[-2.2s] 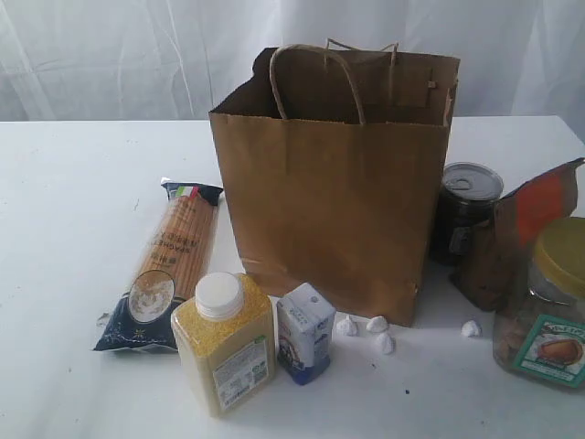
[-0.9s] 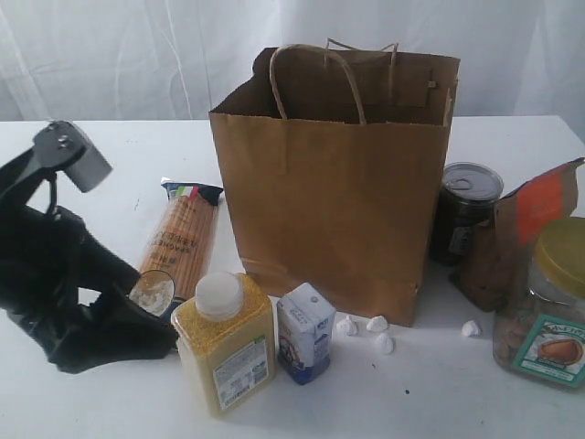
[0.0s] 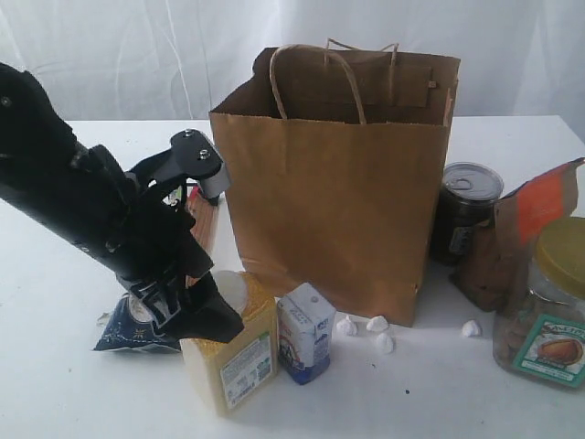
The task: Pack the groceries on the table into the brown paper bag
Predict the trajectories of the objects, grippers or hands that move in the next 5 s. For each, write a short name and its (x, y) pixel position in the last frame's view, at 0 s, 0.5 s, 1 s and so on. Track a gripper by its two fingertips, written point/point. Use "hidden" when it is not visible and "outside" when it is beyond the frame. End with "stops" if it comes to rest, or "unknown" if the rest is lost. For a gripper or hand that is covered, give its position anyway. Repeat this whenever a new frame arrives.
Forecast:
yellow grain bottle with white cap: (228, 343) (224, 336) (212, 338) (155, 204) (157, 73) (217, 9) (294, 34) (304, 62) (308, 89) (299, 64) (297, 33)
brown paper bag with handles: (335, 185) (335, 185) (335, 185) (335, 185) (335, 185) (335, 185) (335, 185) (335, 185) (342, 174) (345, 169) (346, 168)
robot's left gripper: (207, 271)/(247, 325) (214, 283)/(253, 337) (217, 299)/(244, 338) (162, 175)/(194, 219) outside outside outside (302, 18)/(337, 47) (309, 57)/(340, 85) (298, 25)/(330, 57) outside

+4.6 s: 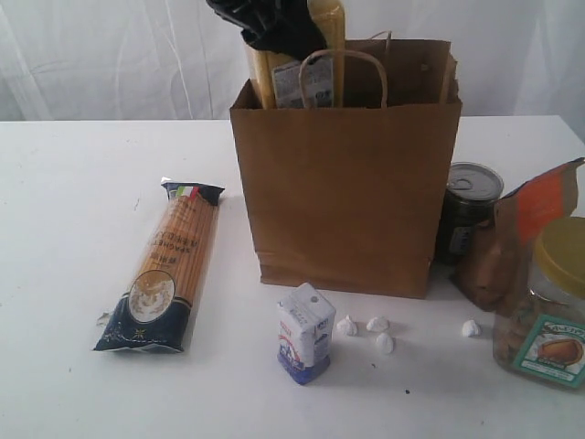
yellow grain bottle with white cap: (296, 57) (297, 27) (319, 35) (316, 46) (323, 65) (346, 93) (357, 130) (330, 156) (326, 162) (315, 155) hidden
brown paper bag with handles: (346, 168) (346, 168) (346, 168) (346, 168) (346, 172) (346, 180) (346, 187) (350, 178) (352, 174) (354, 178) (361, 174)
robot's left gripper: (295, 9)/(328, 42) outside outside/(351, 12) outside/(355, 27) (317, 8)/(350, 41) (364, 33)/(395, 69) (359, 94)/(385, 130) (323, 117)/(347, 148) (330, 128)/(354, 157) (321, 128)/(349, 155) (315, 95)/(352, 127)

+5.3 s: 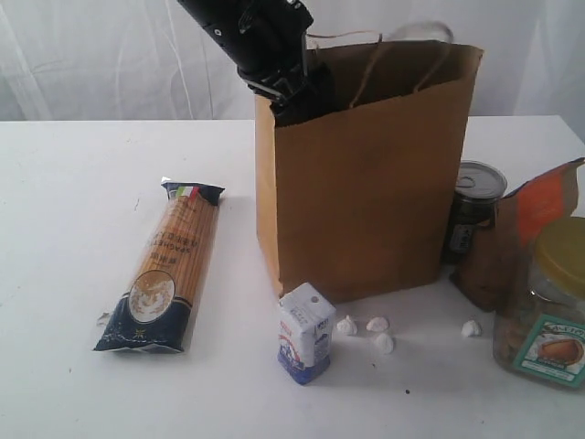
robot's left gripper: (313, 95)/(351, 128) (311, 115)/(337, 139) (311, 35)/(339, 57) outside outside outside outside outside (25, 362)/(28, 364) (27, 377)/(31, 379) (21, 422)/(24, 424)

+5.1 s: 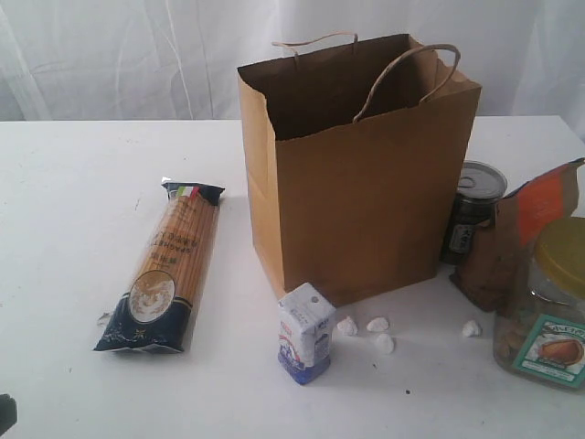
robot's left gripper: (12, 410)/(15, 412) (2, 399)/(5, 401) stops
robot's right gripper: outside outside outside outside (567, 229)/outside (528, 237)/outside (531, 237)/outside (530, 244)/outside (535, 258)/outside (519, 278)/outside (521, 272)/outside

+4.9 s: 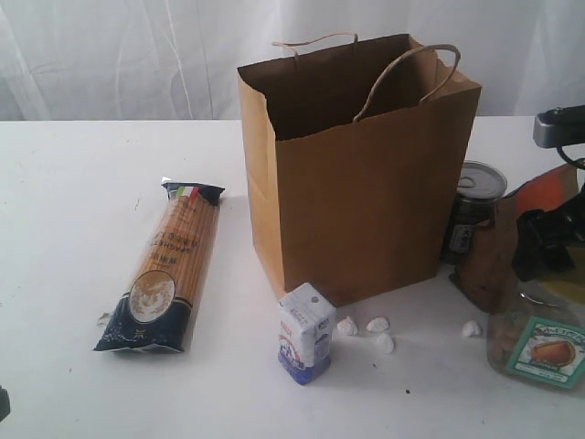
clear nut jar with gold lid: (548, 309) (551, 296) (569, 238) (564, 68) (509, 4) (443, 28) (377, 59) (351, 96) (346, 143) (319, 195) (308, 201)
brown paper bag with handles: (358, 172) (358, 172) (358, 172) (358, 172) (358, 172) (358, 172) (358, 172) (358, 172) (357, 173) (350, 175) (342, 175)
robot's right gripper: (521, 276)/outside (527, 263)/outside (572, 180)/outside outside outside outside outside (298, 57)/(357, 20) (306, 85)/(364, 53) (300, 59)/(370, 29) outside

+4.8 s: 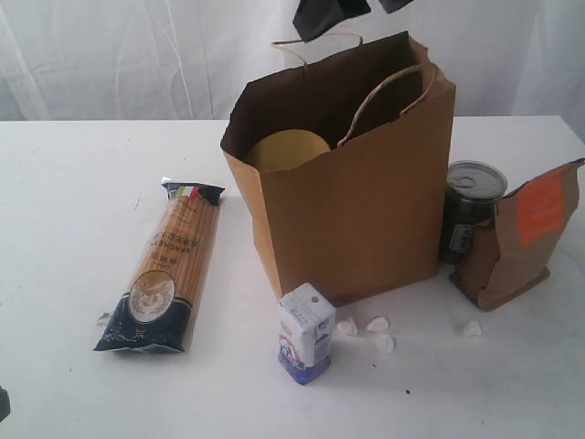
dark can with silver lid: (470, 213) (470, 213) (470, 213) (470, 213) (470, 213) (470, 213) (470, 213) (470, 213) (469, 200) (458, 127) (447, 54)
robot's right gripper: (301, 32)/(379, 7) outside outside (544, 92)/(544, 92) (509, 85)/(575, 71) (459, 144)/(534, 128) (435, 170)/(503, 157) (432, 194)/(496, 182) (442, 189)/(494, 179) (504, 24)/(572, 11) outside

